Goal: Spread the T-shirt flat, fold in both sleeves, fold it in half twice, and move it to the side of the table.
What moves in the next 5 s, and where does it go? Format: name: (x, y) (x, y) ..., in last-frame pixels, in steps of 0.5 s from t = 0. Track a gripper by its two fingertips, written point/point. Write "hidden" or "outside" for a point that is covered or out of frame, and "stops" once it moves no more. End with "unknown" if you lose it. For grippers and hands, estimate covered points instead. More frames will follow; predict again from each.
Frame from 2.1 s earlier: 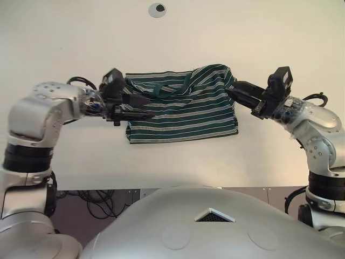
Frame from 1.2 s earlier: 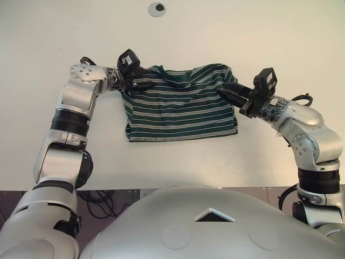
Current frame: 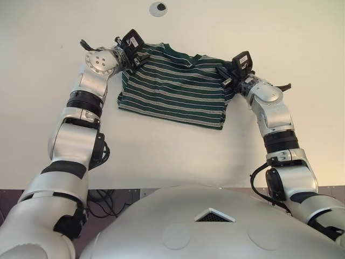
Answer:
green striped T-shirt: (177, 85) (177, 85) (177, 85) (166, 89) (154, 94) (162, 91) (175, 89) stops
left gripper: (144, 49)/(150, 56) (179, 35)/(191, 53) (206, 96)/(211, 106) (186, 131)/(184, 142) (153, 110)/(154, 124) (170, 65)/(180, 76) (187, 45)/(197, 55) (148, 46)/(163, 55) (127, 99)/(140, 104) (136, 126)/(147, 130) (145, 130)/(153, 133)
right gripper: (223, 63)/(216, 67) (268, 11)/(259, 12) (269, 15)/(259, 16) (267, 20)/(257, 21) (259, 26)/(250, 28) (248, 29)/(240, 31) (246, 29)/(238, 31) (254, 43)/(243, 46) (240, 94)/(231, 96) (222, 126)/(213, 128) (213, 129)/(207, 132)

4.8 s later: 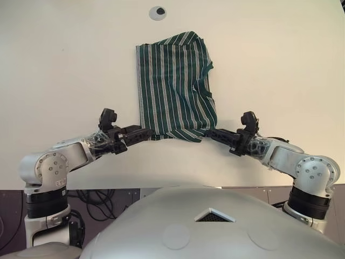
green striped T-shirt: (176, 89) (176, 89) (177, 97) (176, 90) (174, 83) (173, 75) (171, 65) (167, 58) (184, 50) (215, 38) (243, 36)
left gripper: (142, 127)/(153, 132) (149, 133)/(152, 135) (146, 142)/(148, 145) (145, 113)/(147, 116) (144, 84)/(146, 87) (144, 58)/(145, 61) (145, 46)/(147, 50) (132, 17)/(137, 18) (118, 0)/(126, 0) (108, 0)/(119, 0) (107, 0)/(120, 0)
right gripper: (215, 129)/(206, 133) (210, 128)/(208, 131) (213, 140)/(211, 142) (208, 109)/(206, 112) (203, 79)/(201, 82) (200, 52)/(198, 55) (207, 38)/(204, 41) (198, 29)/(193, 34) (208, 31)/(201, 38) (237, 38)/(228, 47) (298, 17)/(275, 15)

